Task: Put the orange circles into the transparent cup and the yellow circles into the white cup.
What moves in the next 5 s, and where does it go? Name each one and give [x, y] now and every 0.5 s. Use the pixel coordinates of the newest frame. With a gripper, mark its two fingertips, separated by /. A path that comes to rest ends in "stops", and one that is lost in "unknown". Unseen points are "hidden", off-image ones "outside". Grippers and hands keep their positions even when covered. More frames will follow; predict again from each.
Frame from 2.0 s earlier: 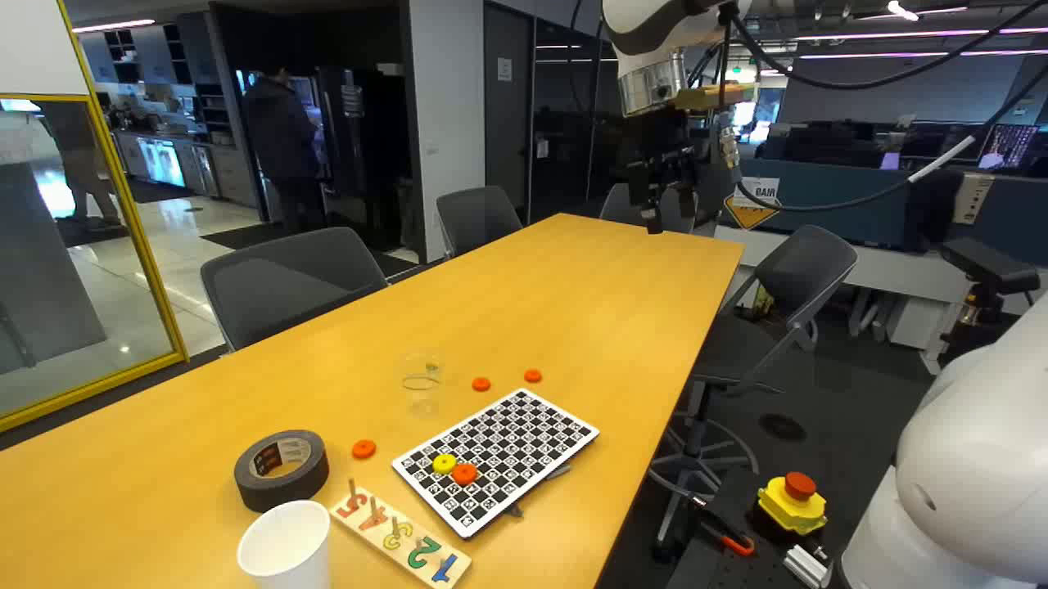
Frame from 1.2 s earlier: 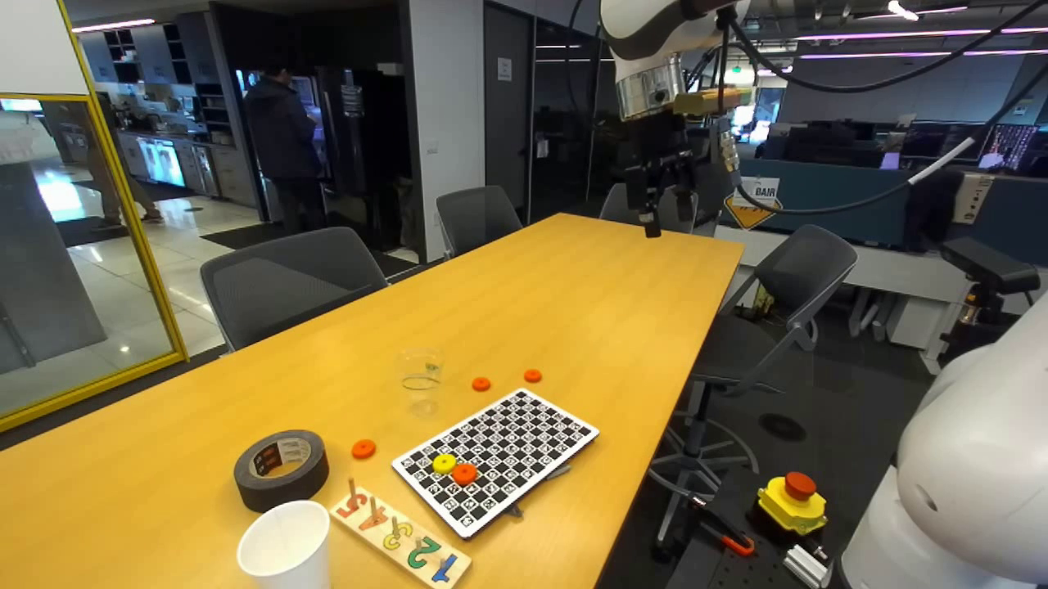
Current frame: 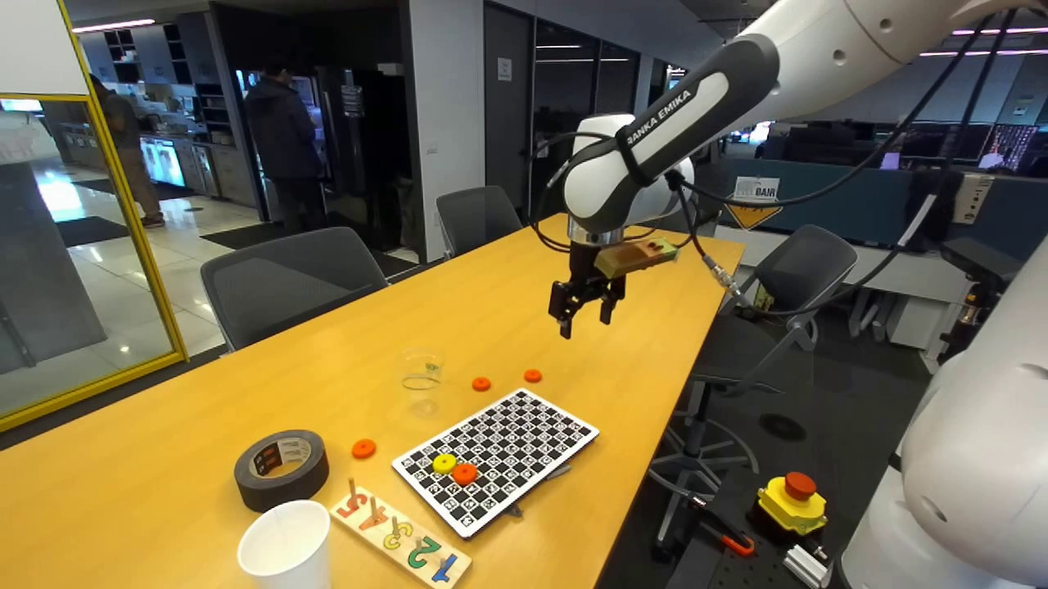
orange ring: [532, 376] [532, 376] [532, 376] [532, 376] [532, 376] [532, 376] [532, 376] [532, 376] [532, 376] [534, 375] [519, 358]
gripper: [604, 323]/[567, 336] [581, 346]/[541, 354] [564, 356]/[523, 360] [559, 367]/[519, 370] [558, 370]/[519, 373] [557, 368]/[518, 370] [555, 369]/[517, 371] [556, 371]/[518, 373] [556, 373]/[519, 375] [544, 376]/[527, 377] [528, 360]/[511, 361]

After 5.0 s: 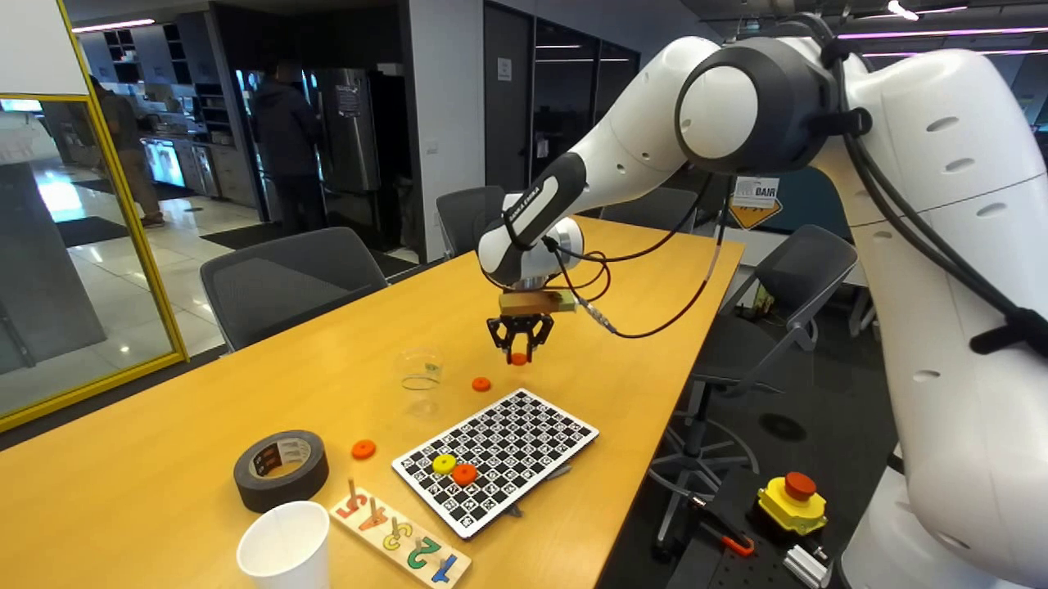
orange ring: [519, 358] [472, 348] [430, 339] [427, 345] [426, 362] [427, 390] [429, 402] stops
gripper: [528, 360]/[511, 361] [477, 333]/[458, 337] [440, 338]/[421, 343] [438, 344]/[420, 350] [433, 349]/[415, 356] [449, 333]/[410, 348] [487, 310]/[451, 325] [503, 323]/[472, 342] [500, 338]/[478, 360] [497, 357]/[482, 380] [493, 368]/[479, 391]

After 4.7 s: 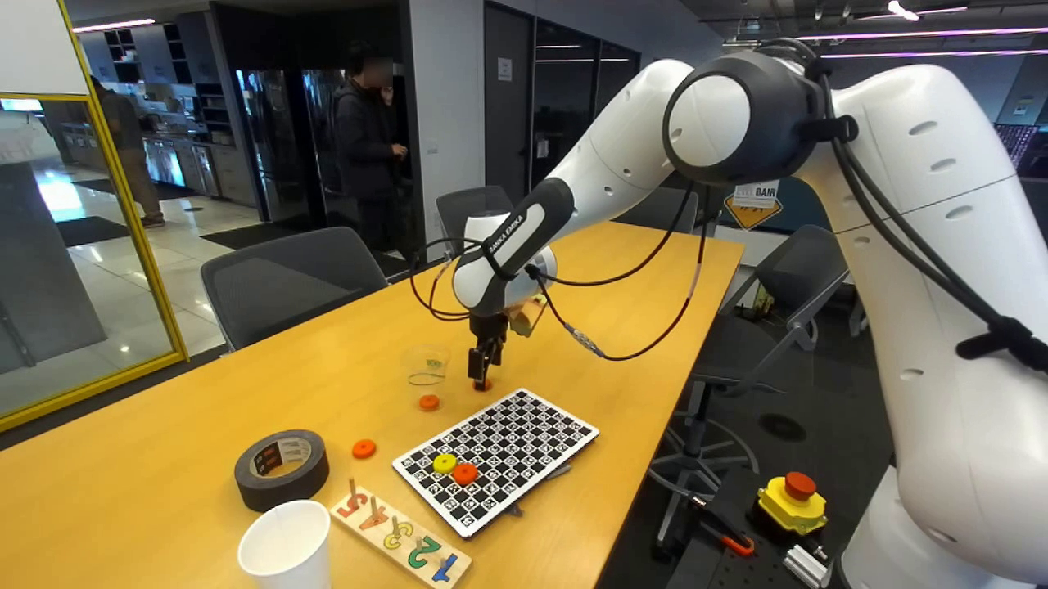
orange ring: [481, 384] [481, 384] [481, 384] [482, 383] [482, 380] [470, 339] [445, 320] [433, 330] [432, 344] [433, 379] [434, 397]
gripper: [496, 364]/[482, 388] [490, 368]/[476, 391] [488, 369]/[475, 391] [487, 377]/[479, 390] [487, 378]/[480, 388] [477, 333]/[469, 342] [449, 310]/[441, 320] [434, 327]/[426, 338] [435, 339]/[429, 350] [438, 338]/[426, 357] [425, 328]/[413, 353]

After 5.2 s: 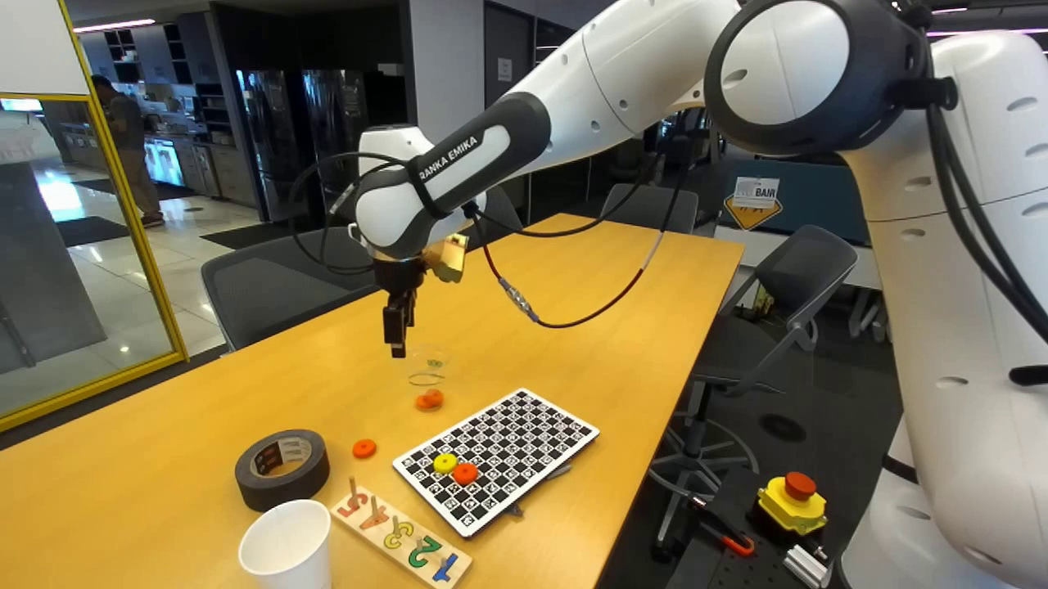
orange ring: [364, 448] [364, 448] [364, 448] [364, 448] [364, 448] [364, 448] [364, 448] [364, 448] [364, 448] [364, 448] [365, 407]
gripper: [409, 326]/[401, 355] [375, 349]/[379, 384] [371, 391]/[386, 427] [369, 411]/[389, 445] [366, 417]/[387, 450] [362, 419]/[383, 450] [360, 422]/[380, 451] [358, 427]/[378, 455] [360, 436]/[374, 454] [362, 439]/[371, 452] [364, 404]/[372, 416]

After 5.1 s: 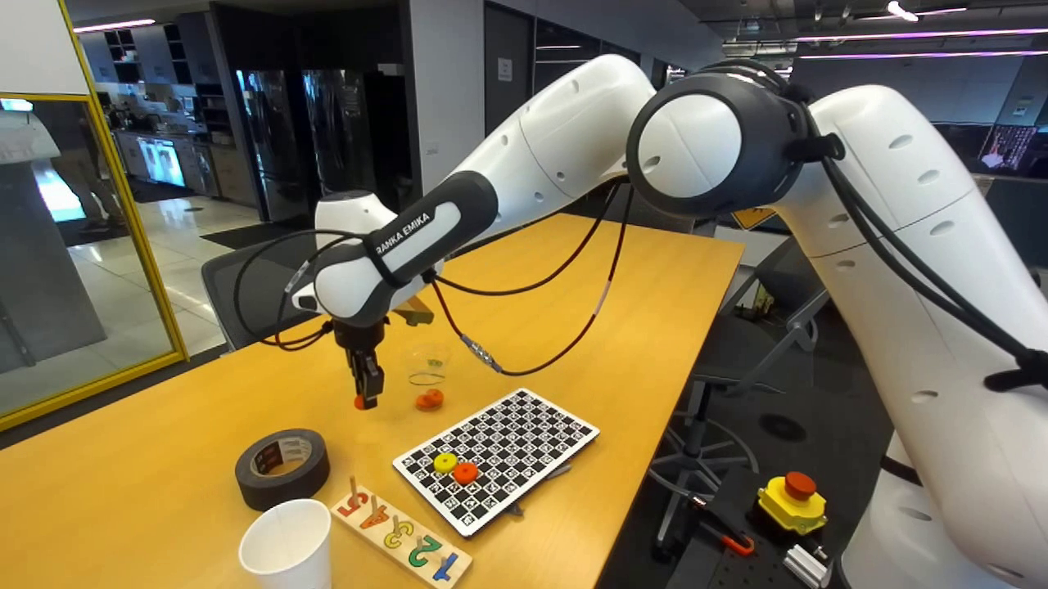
orange ring: [365, 401] [381, 336] [406, 327] [418, 335] [422, 358] [426, 383] [427, 394] [427, 394] [427, 394] hidden hidden
gripper: [364, 394]/[371, 407] [379, 327]/[384, 340] [406, 319]/[411, 331] [419, 328]/[424, 339] [424, 332]/[431, 346] [426, 322]/[434, 347] [452, 315]/[448, 342] [469, 358]/[450, 387] [461, 402]/[428, 434] [469, 416]/[434, 449] [470, 431]/[435, 465]

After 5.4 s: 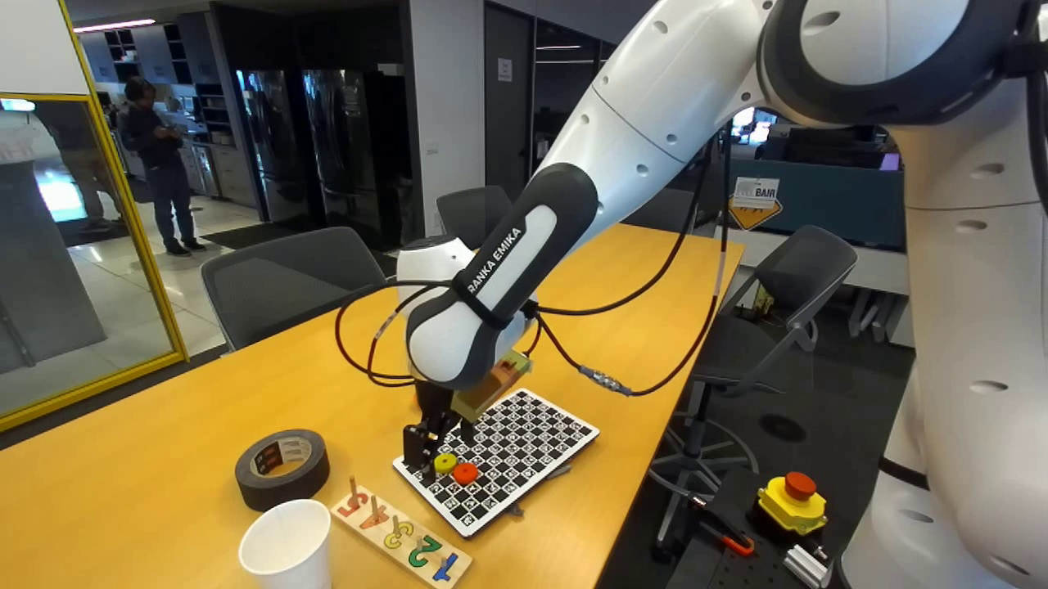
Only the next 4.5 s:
yellow ring: [444, 463] [444, 463] [444, 463] [434, 457] [417, 448] [401, 439] [361, 448] [338, 468] [317, 488] [298, 507]
gripper: [466, 442]/[431, 477] [460, 445]/[425, 479] [457, 446]/[422, 480] [453, 455]/[431, 475] [448, 455]/[432, 470] [410, 434]/[395, 451] [365, 439]/[351, 460] [328, 462]/[313, 489] [308, 482]/[296, 512] [298, 495]/[287, 525]

